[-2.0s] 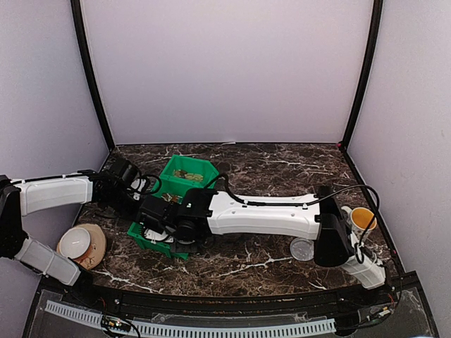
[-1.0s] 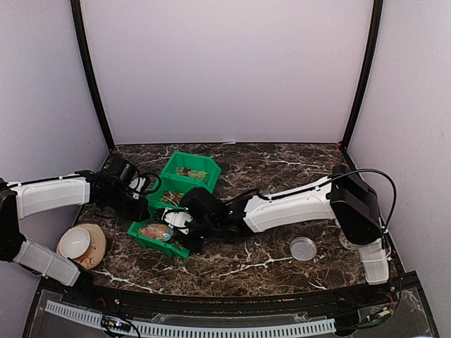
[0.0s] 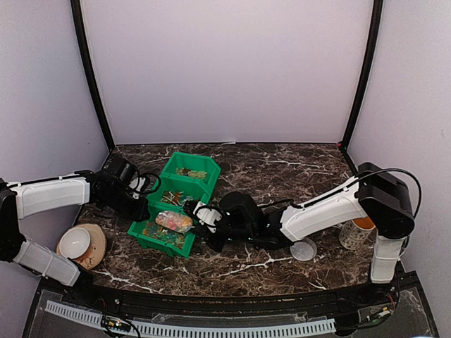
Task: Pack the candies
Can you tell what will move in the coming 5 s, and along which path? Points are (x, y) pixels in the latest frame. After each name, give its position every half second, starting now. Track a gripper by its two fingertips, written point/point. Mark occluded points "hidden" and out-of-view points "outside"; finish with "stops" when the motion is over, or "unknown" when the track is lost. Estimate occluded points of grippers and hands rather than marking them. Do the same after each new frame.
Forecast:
metal scoop: (181, 224) (182, 218) (184, 219) (186, 221) (188, 229) (189, 230) (190, 231) (194, 231) (200, 213) (226, 199) (253, 210)
robot's right gripper: (192, 230)/(194, 228) (194, 224)/(195, 222) (199, 225)/(200, 222) (199, 226)/(200, 223) (201, 232)/(201, 230) (203, 232)/(204, 229) (203, 231)/(204, 229) (207, 235)/(208, 233) (212, 226)/(214, 223) (245, 206)/(246, 203) (269, 218)/(270, 216)

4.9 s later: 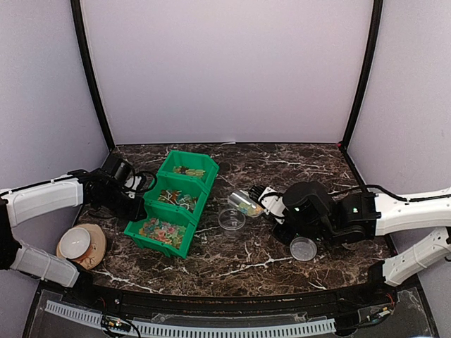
green three-compartment candy bin: (172, 204) (171, 204) (171, 204) (171, 204) (171, 204) (171, 204) (171, 204) (171, 204) (168, 202) (167, 207) (168, 212)
metal scoop: (252, 207) (256, 218) (253, 221) (250, 221) (247, 221) (239, 214) (210, 217) hidden hidden hidden hidden
robot's right gripper: (264, 215)/(266, 212) (270, 221)/(271, 219) (265, 223)/(266, 221) (262, 222)/(263, 219) (264, 221)/(265, 219) (259, 215)/(260, 212) (226, 212)/(227, 209) (190, 226)/(190, 223) (188, 235)/(188, 232) (187, 241)/(187, 238) (173, 244)/(173, 241)

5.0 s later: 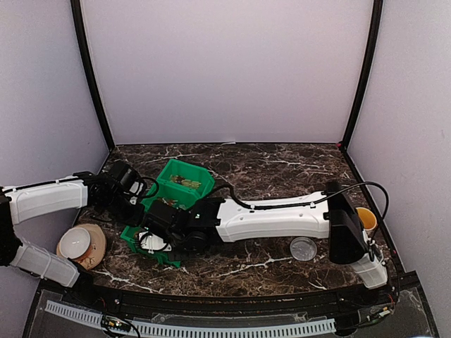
metal scoop: hidden (159, 239) (169, 235) (173, 232) (180, 226) (204, 213) (232, 212) (247, 220) (254, 223) stops
robot's right gripper: (173, 244)/(173, 241) (170, 240)/(170, 237) (180, 240)/(181, 237) (180, 232)/(180, 229) (192, 234)/(193, 231) (216, 220)/(217, 217) (245, 217)/(247, 215) (260, 224)/(262, 222) (265, 225)/(266, 223) (267, 224)/(268, 222) (266, 221)/(267, 219)

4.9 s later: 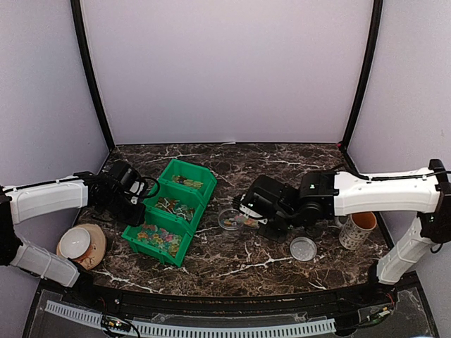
metal scoop: (252, 223) (252, 221) (244, 211) (232, 201) (212, 207) (200, 216) hidden hidden hidden hidden (180, 215)
robot's right gripper: (266, 222)/(267, 219) (267, 221)/(268, 218) (264, 215)/(266, 212) (248, 204)/(249, 202) (224, 209)/(225, 207) (213, 216)/(214, 213) (212, 219)/(213, 217) (199, 217)/(200, 214) (191, 216)/(192, 214) (179, 217)/(180, 215) (187, 222)/(188, 220)

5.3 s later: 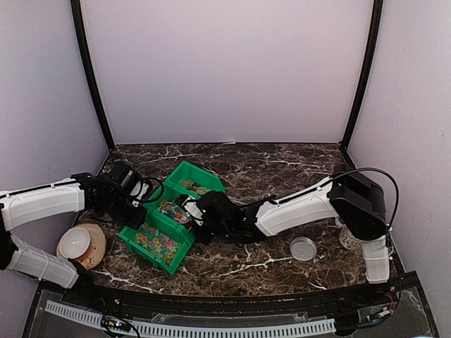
metal scoop: (184, 216) (187, 214) (192, 210) (199, 206) (207, 201) (218, 199) (230, 199) (243, 209) (251, 218) (251, 222) (250, 223)
robot's right gripper: (191, 223)/(193, 221) (197, 221)/(198, 219) (201, 217)/(202, 216) (207, 218)/(209, 216) (219, 213)/(220, 211) (225, 212)/(227, 210) (240, 211)/(242, 209) (256, 220)/(258, 218) (259, 223)/(261, 221) stops

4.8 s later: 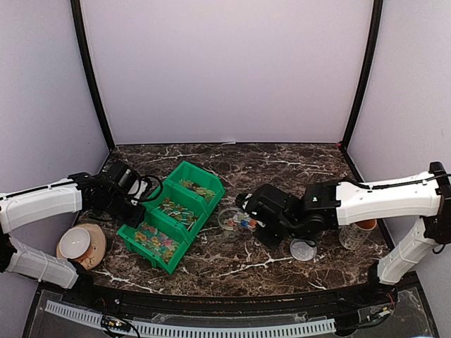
metal scoop: (250, 223) (250, 223) (247, 221) (242, 217) (232, 214) (205, 213) (195, 217) hidden hidden hidden (176, 215)
robot's right gripper: (261, 227)/(262, 225) (261, 225)/(263, 223) (260, 227)/(262, 225) (261, 227)/(262, 225) (248, 214)/(250, 212) (218, 214)/(219, 211) (209, 220)/(210, 217) (206, 219)/(207, 216) (198, 218)/(199, 215) (185, 219)/(186, 217) (181, 220)/(183, 218)

